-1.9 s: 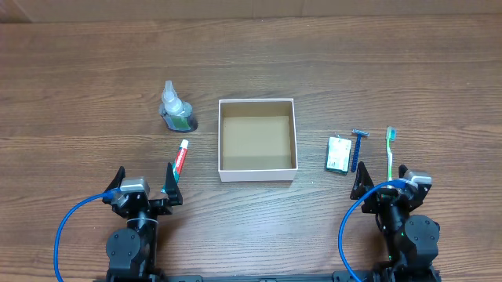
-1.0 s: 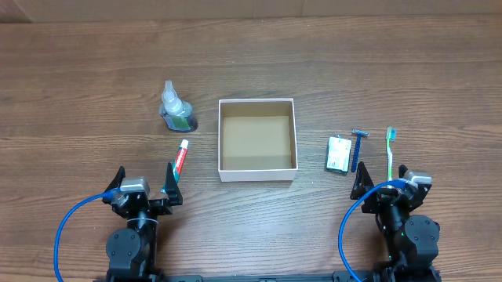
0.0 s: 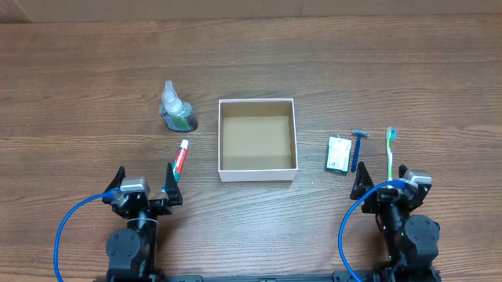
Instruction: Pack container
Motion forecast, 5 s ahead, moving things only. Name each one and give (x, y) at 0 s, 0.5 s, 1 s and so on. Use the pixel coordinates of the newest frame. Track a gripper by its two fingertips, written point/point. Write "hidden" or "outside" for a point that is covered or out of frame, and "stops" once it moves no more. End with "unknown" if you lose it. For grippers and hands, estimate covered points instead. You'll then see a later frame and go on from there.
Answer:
robot's left gripper: (125, 168)/(168, 165) (125, 168)/(168, 165) (154, 166)/(191, 171) (175, 165)/(203, 182) (129, 107)/(174, 92) (137, 87)/(183, 83) (155, 94)/(194, 92) (168, 99)/(188, 98) (162, 94)/(176, 93) (162, 99)/(175, 97) (157, 87)/(170, 85)

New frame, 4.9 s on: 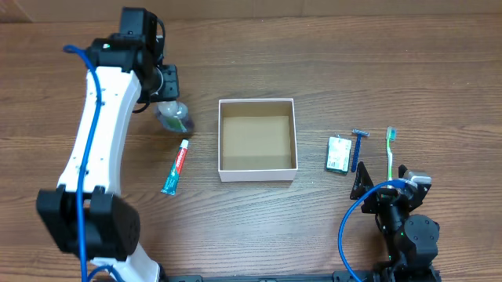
clear pump soap bottle: (172, 110) (189, 146) (195, 158) (195, 158) (195, 158) (190, 157) (187, 157) (186, 156) (185, 155) (183, 157) (182, 159)
Colgate toothpaste tube: (176, 168) (167, 201) (165, 212) stops
robot's left gripper: (159, 92)/(172, 91) (163, 77)/(173, 75) (151, 109)/(179, 103) (163, 180)/(190, 178) (173, 179)/(195, 177) (178, 180)/(194, 180) (173, 192)/(191, 192) (176, 187)/(191, 186) (174, 181)/(191, 179) (175, 185)/(183, 184) (161, 167)/(187, 164)

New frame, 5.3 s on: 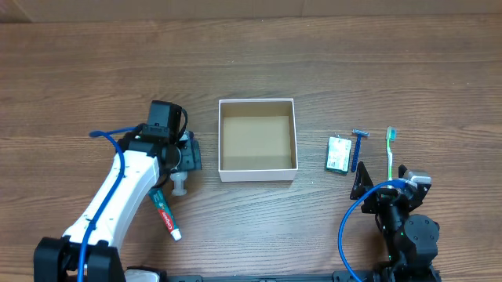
clear pump soap bottle: (182, 159) (182, 159) (182, 159) (182, 158) (183, 157) (181, 153) (181, 149) (186, 144) (190, 136) (191, 121) (212, 124)
robot's left gripper: (164, 161)/(195, 156) (166, 171)/(192, 167) (167, 195)/(192, 190) (173, 195)/(186, 193) (173, 189)/(184, 187) (169, 176)/(180, 174) (165, 165)/(176, 163) (166, 153)/(177, 151) (168, 136)/(179, 134) (157, 116)/(168, 114) (175, 104)/(188, 104)

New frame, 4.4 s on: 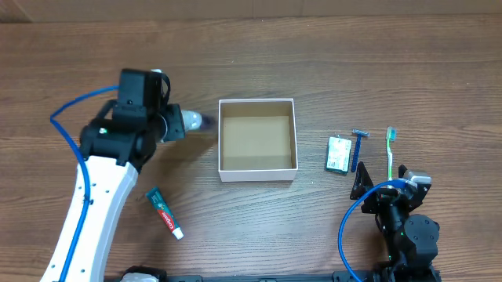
clear pump soap bottle: (187, 121) (208, 123) (229, 126) (249, 128) (251, 126) (252, 124) stops
robot's left gripper: (163, 120)/(174, 118) (161, 103)/(174, 102) (226, 114)/(237, 117) (226, 115)/(237, 117) (234, 111)/(244, 114) (234, 105)/(254, 111) (242, 100)/(263, 106) (154, 118)/(202, 107) (133, 168)/(180, 143) (155, 223)/(188, 194) (164, 235)/(190, 204)

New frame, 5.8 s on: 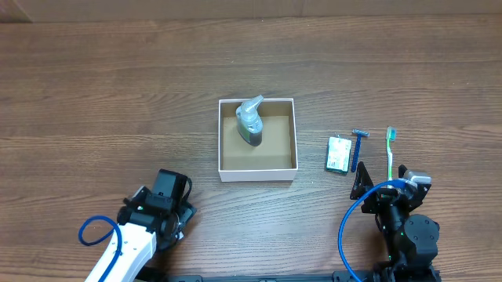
Colgate toothpaste tube: (165, 212) (165, 212) (168, 191) (191, 172) (223, 154) (239, 147) (244, 147) stops
robot's left gripper: (166, 233)/(184, 210) (166, 231)/(178, 217) (176, 210)/(181, 206) (189, 162)/(192, 161) (234, 147)/(237, 146) (212, 132)/(247, 127) (122, 144)/(167, 129) stops
robot's right gripper: (361, 164)/(399, 167) (361, 164)/(399, 167) (361, 164)/(399, 167) (361, 164)/(399, 167) (361, 164)/(399, 167) (361, 164)/(399, 167) (361, 164)/(399, 167) (359, 164)/(398, 167) (360, 155)/(398, 157) (342, 138)/(378, 151) (323, 141)/(361, 147)

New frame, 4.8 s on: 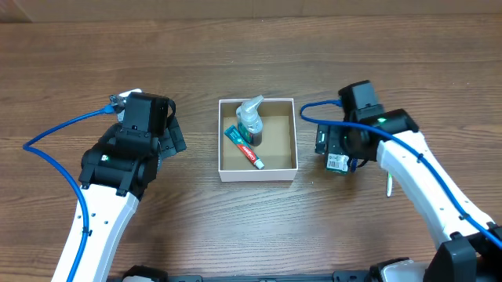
small white and green packet: (338, 154) (338, 154) (338, 154) (338, 154) (338, 154) (324, 161) (322, 161) hidden hidden hidden hidden
robot's right gripper: (322, 142)/(360, 148) (321, 150)/(356, 156) (320, 153)/(355, 158) (321, 154)/(356, 159) (322, 156)/(358, 159) (315, 157)/(351, 157) (314, 154)/(350, 156) (317, 154)/(352, 161) (326, 153)/(360, 164) (329, 156)/(351, 161) (333, 163)/(350, 168)

